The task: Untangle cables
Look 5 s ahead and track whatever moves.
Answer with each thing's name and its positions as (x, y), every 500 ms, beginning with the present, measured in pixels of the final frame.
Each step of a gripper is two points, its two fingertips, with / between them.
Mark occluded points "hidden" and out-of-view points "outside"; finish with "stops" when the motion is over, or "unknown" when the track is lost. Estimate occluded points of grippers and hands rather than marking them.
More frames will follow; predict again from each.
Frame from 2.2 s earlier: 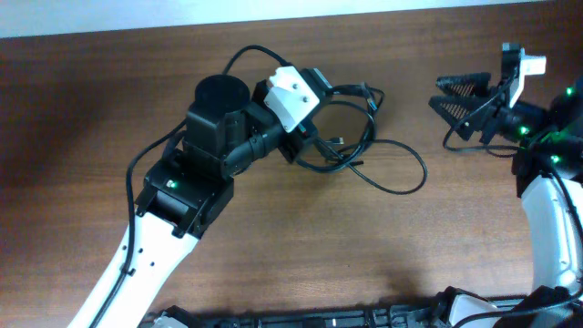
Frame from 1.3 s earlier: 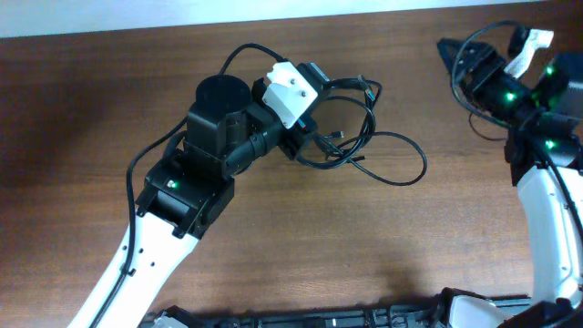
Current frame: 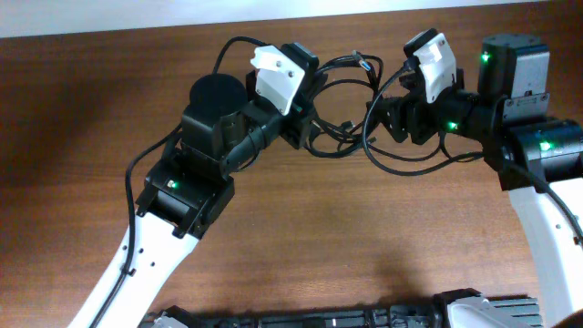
short black cable: (344, 108) (338, 100) (321, 89) (315, 82) (316, 91) (333, 103) (342, 107) (326, 102) (300, 97) (299, 101) (310, 107)
long black cable: (360, 120) (353, 113) (338, 99) (333, 88) (332, 95) (342, 108) (364, 108) (368, 109) (336, 137) (319, 156) (324, 159)
thin black cable: (339, 115) (334, 108) (319, 100) (313, 94) (314, 100) (330, 114) (338, 117) (322, 111) (298, 105) (297, 107) (308, 113)
robot's left gripper: (323, 76)/(323, 76) (324, 73)/(324, 73) (290, 58)/(290, 58) (286, 59)/(286, 59) (290, 65)/(290, 65) (313, 77)/(313, 77) (326, 85)/(326, 85) (288, 78)/(288, 78) (271, 76)/(271, 76) (275, 77)/(275, 77) (288, 84)/(288, 84)
robot's right gripper: (369, 105)/(398, 82) (383, 102)/(383, 102) (406, 118)/(406, 118) (418, 113)/(422, 113) (379, 113)/(416, 96) (377, 96)/(424, 78) (407, 79)/(460, 80) (469, 93)/(520, 112) (476, 96)/(528, 114) (407, 112)/(448, 99) (358, 113)/(386, 87)

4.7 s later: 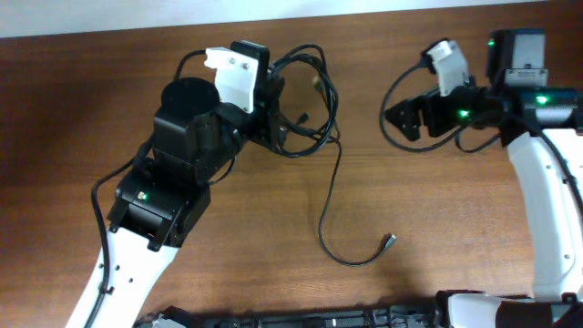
short black cable: (304, 104) (313, 109) (325, 110) (327, 102) (326, 95) (319, 94) (327, 90) (354, 80) (369, 75) (343, 76) (293, 100)
long black cable: (321, 157) (326, 160) (335, 162) (337, 154) (337, 148) (329, 147) (333, 144) (346, 132) (348, 123) (332, 127) (306, 146)
thin black cable: (302, 109) (312, 115) (323, 117) (325, 109) (325, 104) (322, 112) (328, 110) (339, 100) (331, 94) (317, 100) (289, 120)
robot's left gripper: (282, 80)/(282, 80) (292, 85)/(292, 85) (305, 86)/(305, 86) (305, 85)/(305, 85) (293, 76)/(293, 76) (289, 74)/(289, 74) (293, 71)/(293, 71) (324, 75)/(324, 75) (277, 56)/(277, 56) (260, 61)/(260, 61) (247, 71)/(247, 71)
robot's right gripper: (384, 114)/(420, 94) (351, 113)/(371, 86) (354, 104)/(361, 92) (358, 98)/(358, 98) (391, 89)/(391, 89) (401, 93)/(425, 93) (354, 110)/(376, 89) (389, 87)/(432, 81) (442, 91)/(493, 97) (423, 92)/(470, 96) (415, 92)/(459, 96)

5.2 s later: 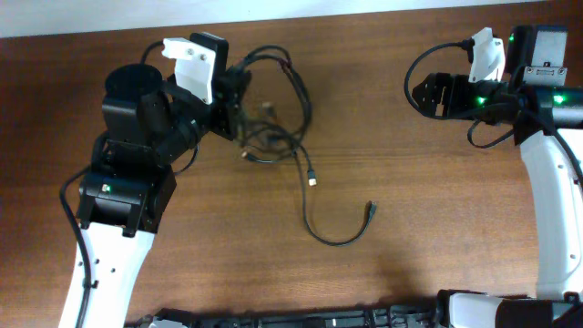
short black cable: (273, 109) (277, 159) (277, 159) (277, 159) (277, 160) (277, 161) (313, 113) (349, 64) (400, 34) (512, 113) (561, 178)
long black cable: (295, 153) (305, 180) (305, 180) (305, 180) (305, 180) (305, 180) (307, 178) (310, 176) stops
thin black cable: (278, 128) (284, 155) (284, 155) (284, 155) (284, 155) (284, 157) (287, 155) (289, 153) stops
robot's left gripper: (243, 71)/(250, 75) (222, 78)/(271, 97) (163, 122)/(218, 125) (133, 135)/(188, 131) stops
robot's right gripper: (415, 93)/(459, 97) (413, 105)/(457, 110) (384, 105)/(424, 104) (300, 110)/(336, 104) (236, 119)/(269, 124) (234, 130)/(242, 134) (250, 89)/(250, 89) outside outside outside outside

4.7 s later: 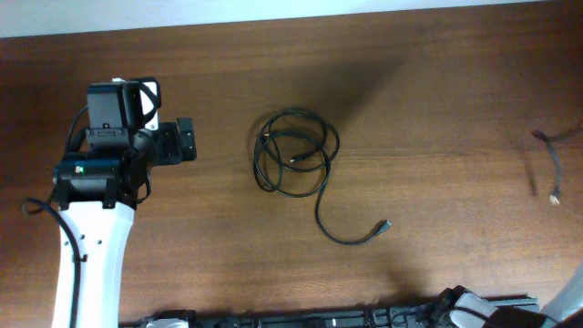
short black cable: (558, 155) (564, 193) (566, 216) (565, 221) stops
long black cable: (312, 175) (312, 175) (312, 175) (312, 175) (312, 175) (312, 175) (312, 175) (312, 175) (313, 177) (315, 180) (316, 159)
thin black cable: (291, 151) (291, 151) (291, 151) (291, 151) (291, 151) (291, 151) (291, 151) (291, 151) (292, 154) (293, 158) (293, 137)
robot's right gripper: outside outside outside outside (507, 83)/(544, 105) (358, 114)/(392, 117) (284, 162)/(316, 151) (260, 167)/(292, 150) (258, 167)/(291, 155) (275, 163)/(276, 163) (291, 130)/(291, 130)

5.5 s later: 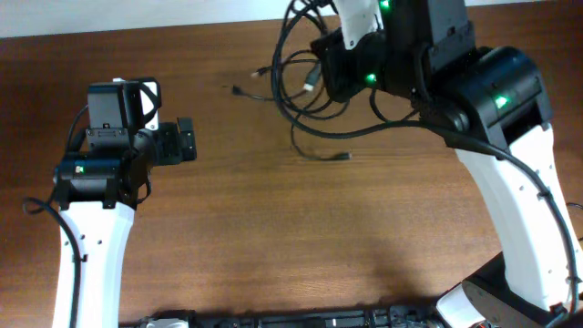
long black cable: (314, 102) (325, 121) (331, 132) (330, 133) (332, 135) (335, 137) (381, 116) (468, 91) (538, 131) (566, 174) (560, 173)
thin black cable: (293, 80) (299, 95) (302, 103) (300, 105) (300, 109) (249, 134) (194, 161) (202, 167) (215, 160) (218, 154) (241, 149)
robot's left gripper: (134, 137)/(188, 132) (134, 137)/(188, 132) (193, 99)/(237, 105) (278, 89)/(308, 112) (290, 95)/(295, 97) (221, 112)/(221, 112) (165, 131)/(165, 131) (192, 130)/(192, 130) (207, 131)/(207, 131) (210, 125)/(210, 125) (213, 124)/(213, 124)
robot's right gripper: (315, 47)/(315, 47) (325, 58)/(325, 58) (326, 62)/(326, 62) (316, 72)/(316, 72) (308, 79)/(308, 78) (353, 54)/(353, 54) (479, 18)/(479, 18) outside outside outside outside

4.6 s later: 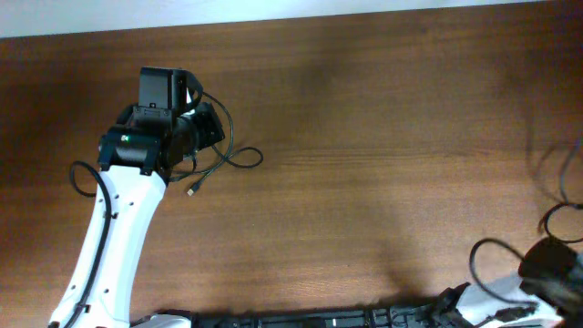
long black cable: (570, 182) (557, 171) (544, 159) (530, 148) stops
thin black cable: (219, 153) (247, 148) (275, 142) (302, 137) (310, 140) (318, 143) (324, 146) (387, 81) (497, 42) (520, 58) (532, 74)
robot's left gripper: (211, 125)/(211, 125) (216, 124)/(216, 124) (232, 123)/(232, 123) (287, 124)/(287, 124) (294, 127)/(294, 127) (305, 110)/(305, 110) (305, 99)/(315, 135) (301, 102)/(315, 155) stops
robot's right gripper: outside outside outside (490, 53)/(530, 68) (383, 97)/(409, 68) (344, 115)/(351, 83) (337, 103)/(337, 103) (424, 38)/(424, 38) outside outside (548, 29)/outside

